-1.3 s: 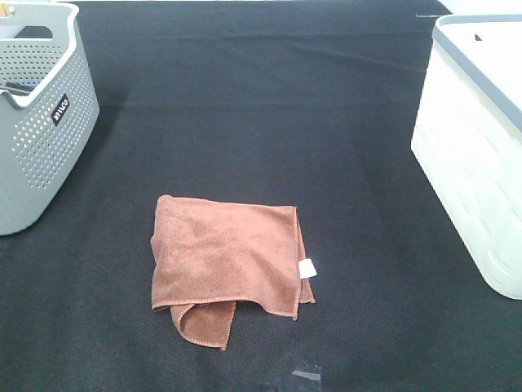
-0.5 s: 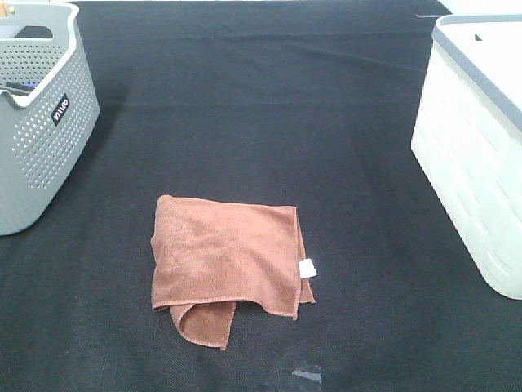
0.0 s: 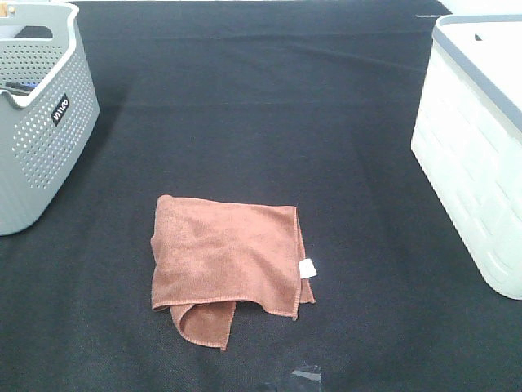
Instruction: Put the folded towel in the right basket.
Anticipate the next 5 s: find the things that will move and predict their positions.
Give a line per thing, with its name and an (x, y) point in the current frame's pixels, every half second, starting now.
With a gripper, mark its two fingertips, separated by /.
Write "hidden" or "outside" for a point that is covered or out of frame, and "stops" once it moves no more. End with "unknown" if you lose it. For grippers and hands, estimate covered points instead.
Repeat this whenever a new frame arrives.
folded salmon towel: (228, 261) (228, 261) (228, 261) (228, 261) (228, 261) (228, 261) (228, 261) (228, 261) (228, 261) (226, 262) (218, 263)
black robot gripper: outside outside outside outside outside outside outside (301, 161)/(368, 190) (271, 209)/(334, 232) (256, 230)/(316, 248) (213, 231)/(274, 246)

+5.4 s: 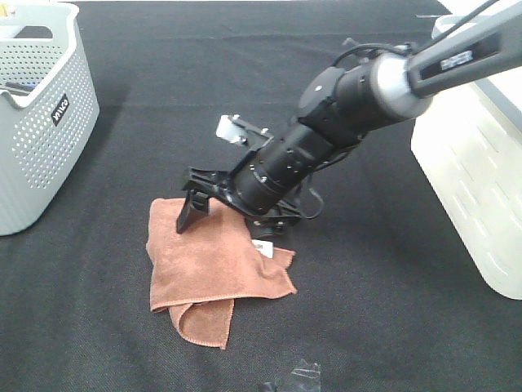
folded salmon towel: (211, 265) (209, 267) (207, 258) (247, 158) (412, 7) hidden hidden hidden hidden hidden hidden
black robot gripper: (179, 232)/(240, 244) (186, 242)/(219, 246) (193, 238)/(201, 236) (194, 160)/(201, 159) outside outside outside outside outside (500, 38)/(520, 33) outside

